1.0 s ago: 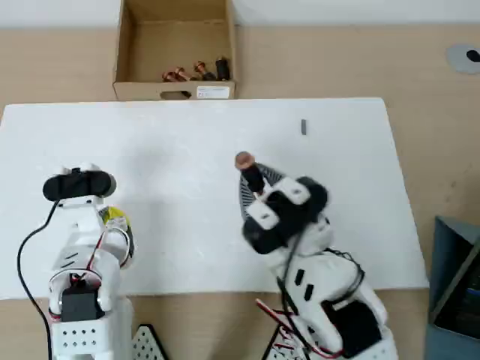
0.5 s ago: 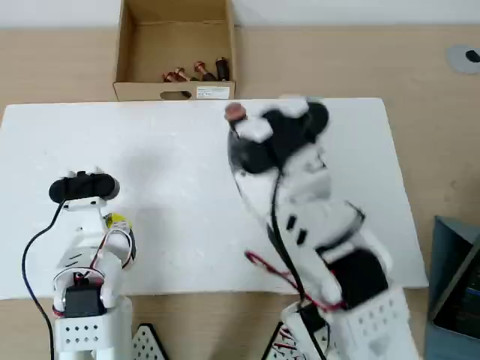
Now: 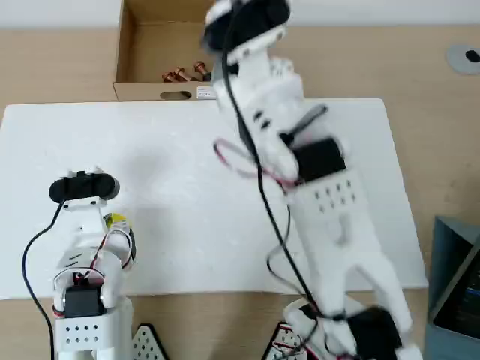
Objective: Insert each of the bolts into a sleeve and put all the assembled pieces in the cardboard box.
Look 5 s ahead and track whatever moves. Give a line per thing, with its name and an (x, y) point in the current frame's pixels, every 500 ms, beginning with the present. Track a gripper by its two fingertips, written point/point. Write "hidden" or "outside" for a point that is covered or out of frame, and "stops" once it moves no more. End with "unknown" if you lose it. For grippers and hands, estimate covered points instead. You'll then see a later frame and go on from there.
right gripper: (213, 66)/(228, 58) (203, 35)/(218, 29) (195, 46)/(210, 39) (192, 44)/(211, 33) (195, 37)/(218, 19) (210, 36)/(233, 18) (272, 34)/(298, 20) (342, 82)/(370, 76) (337, 136)/(363, 132) (314, 167)/(334, 163) (305, 179)/(321, 175)

